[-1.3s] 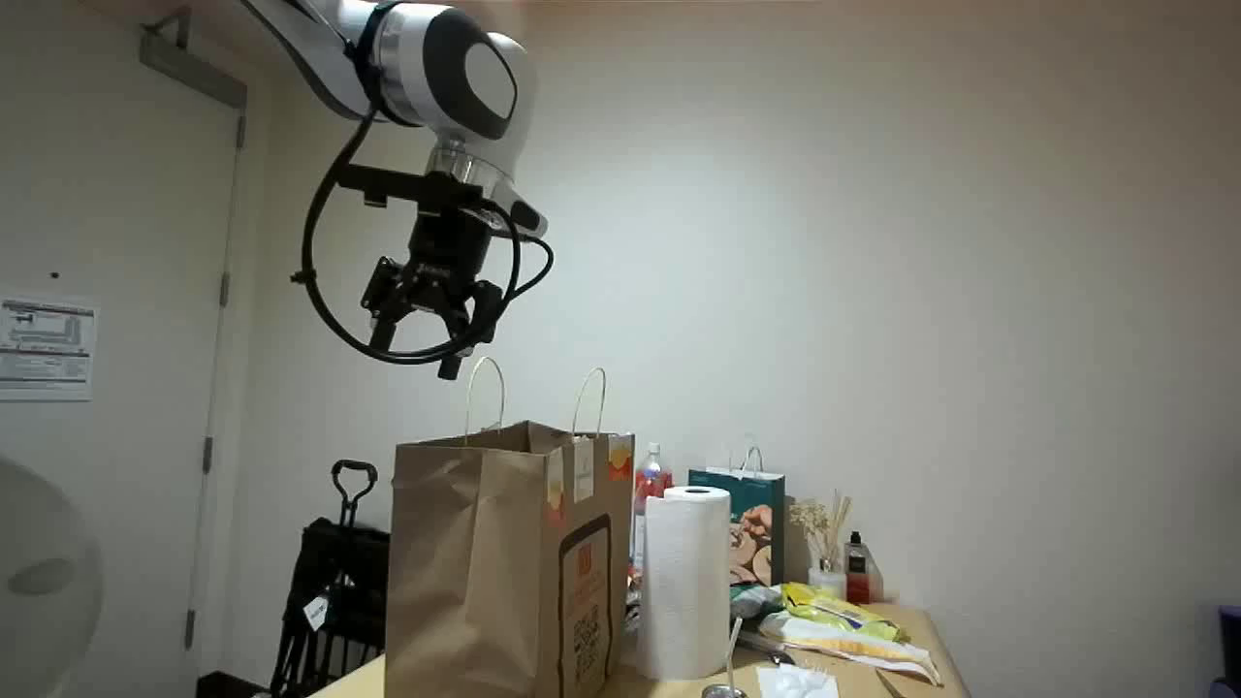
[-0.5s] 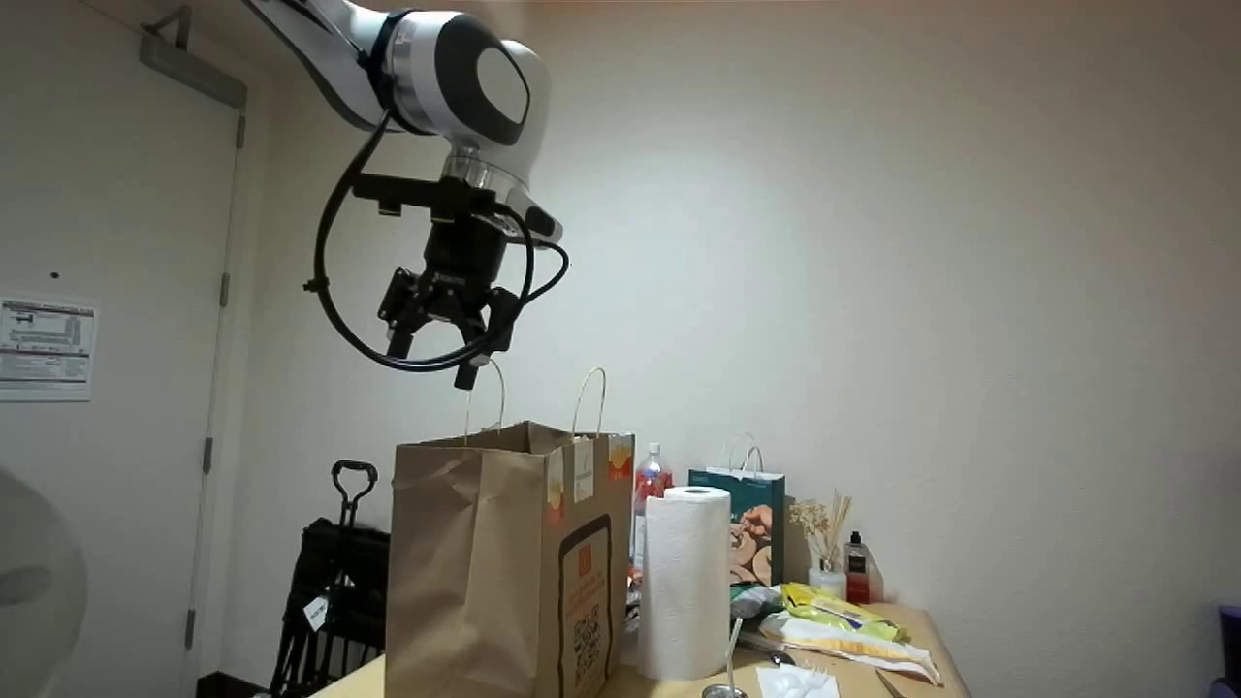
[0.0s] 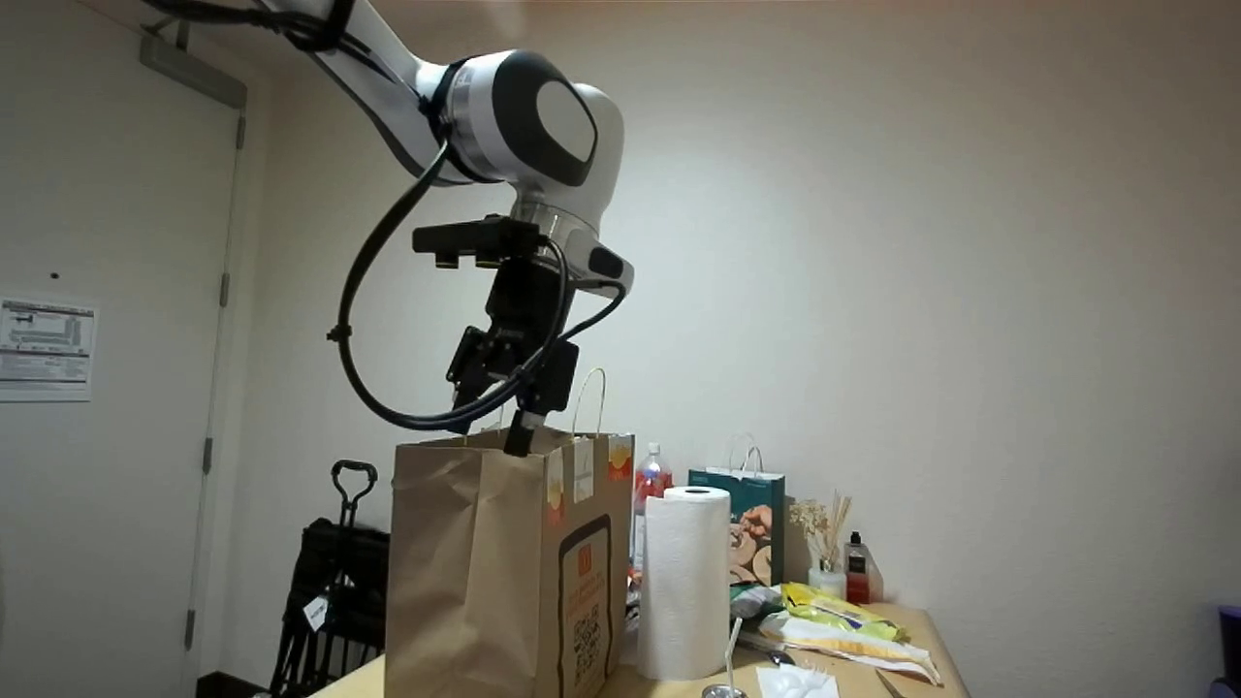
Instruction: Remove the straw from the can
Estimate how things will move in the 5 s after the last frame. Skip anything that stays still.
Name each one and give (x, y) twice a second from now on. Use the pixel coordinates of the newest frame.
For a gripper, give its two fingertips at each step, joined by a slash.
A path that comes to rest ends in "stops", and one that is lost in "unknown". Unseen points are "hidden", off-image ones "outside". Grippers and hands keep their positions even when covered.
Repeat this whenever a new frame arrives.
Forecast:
gripper: (513, 453)/(460, 434) (513, 466)/(462, 446) (570, 525)/(521, 497) (613, 586)/(564, 552) (618, 586)/(569, 552) (684, 636)/(628, 602) (702, 646)/(644, 612) (734, 615)/(678, 586) (739, 618)/(683, 590) (757, 650)/(702, 618) (756, 654)/(706, 625)

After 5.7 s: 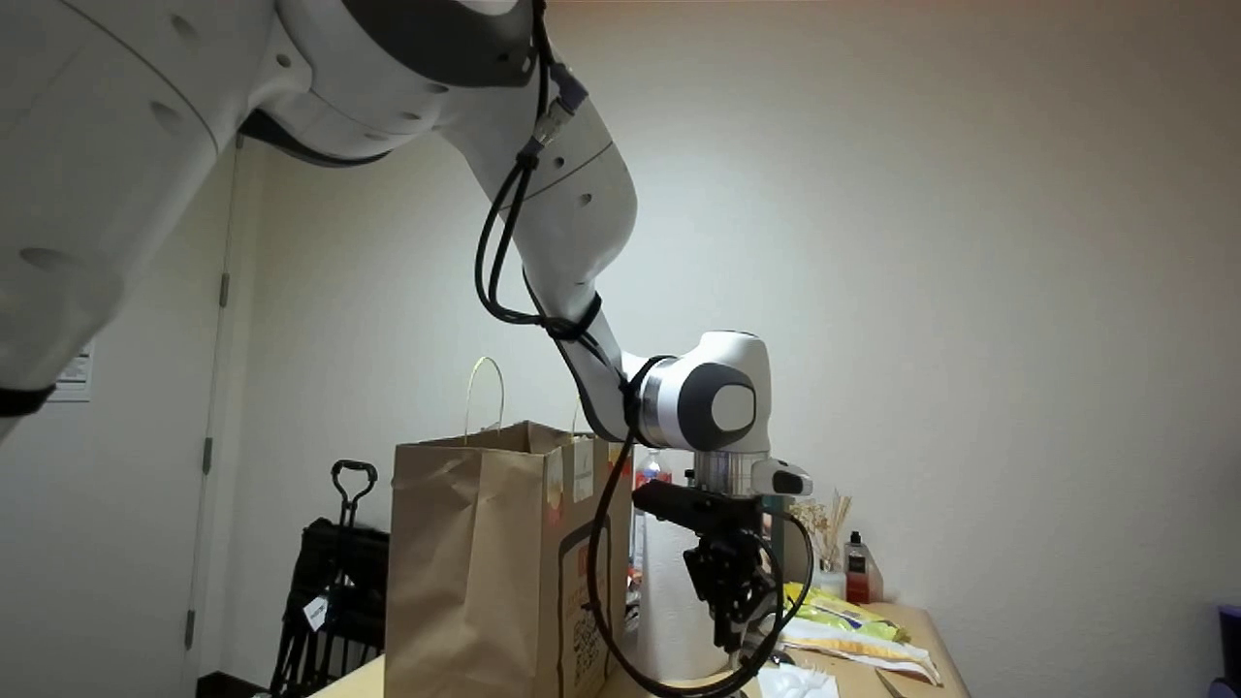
thin white straw: (735, 657) (735, 657) (735, 657) (736, 657) (737, 658) (736, 660) (735, 662) (736, 657) (738, 648) (741, 639) (741, 621)
gripper: (732, 650)/(723, 644) (727, 646)/(726, 645) (733, 650)/(717, 640) (746, 653)/(707, 630) (762, 650)/(707, 618) (770, 652)/(719, 623) (755, 656)/(731, 642) (744, 653)/(742, 652) (743, 643)/(742, 643) (742, 592)/(741, 591) (740, 561)/(739, 561)

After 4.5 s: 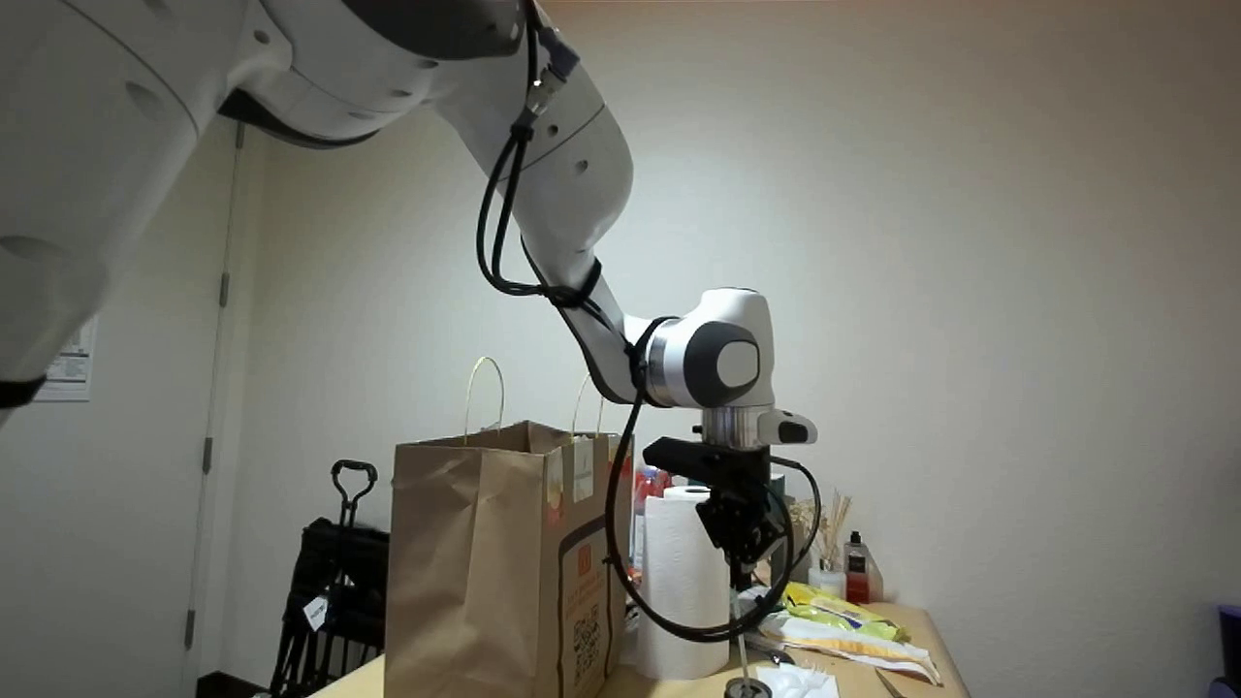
thin white straw: (741, 638) (741, 620) (738, 597) (732, 568) (726, 522) (719, 462) (712, 402) (693, 355) (669, 329) (638, 314) (601, 313)
gripper: (742, 588)/(741, 588) (740, 560)/(739, 559) (734, 535)/(733, 535) (721, 484)/(720, 483) (722, 486)/(721, 486) (725, 388)/(724, 388) (713, 340)/(712, 340) (677, 313)/(676, 313) (673, 299)/(672, 298) (636, 273)/(635, 273) (584, 272)/(583, 271)

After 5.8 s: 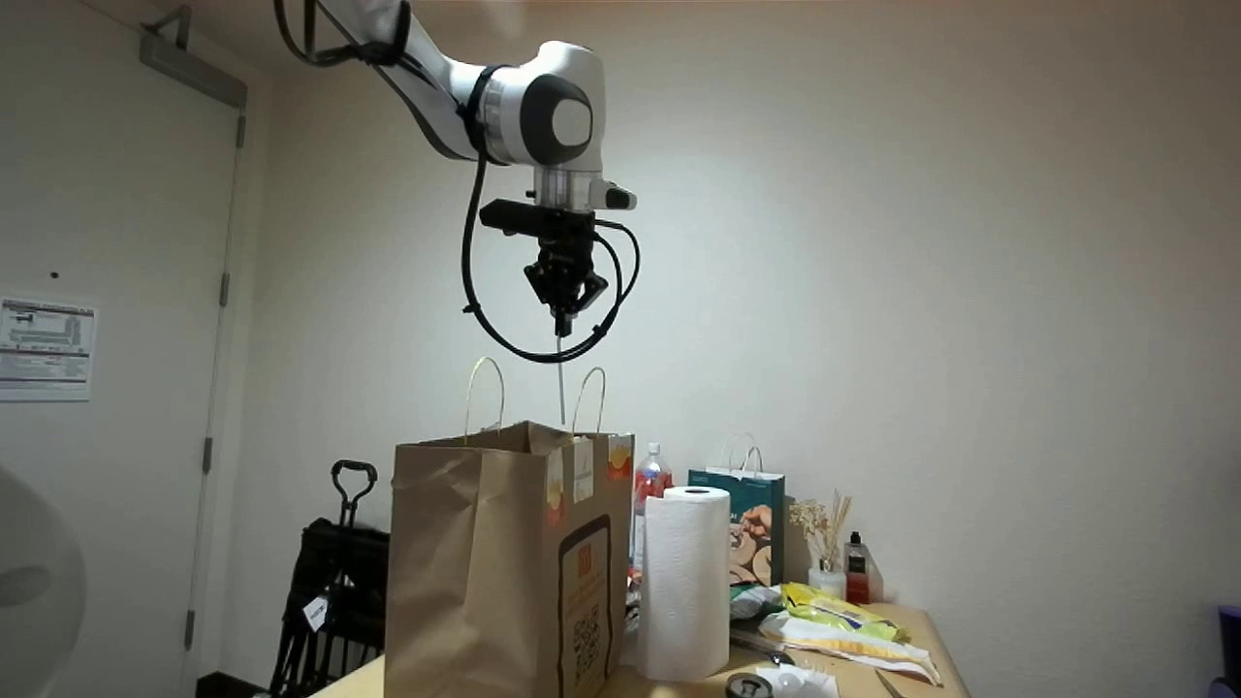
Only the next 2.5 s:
thin white straw: (560, 372) (540, 389) (527, 399) hidden hidden hidden
gripper: (563, 335)/(562, 334) (554, 339)/(553, 339) (533, 369)/(532, 369) (547, 374)/(537, 373) (564, 372)/(527, 367) (573, 366)/(519, 360)

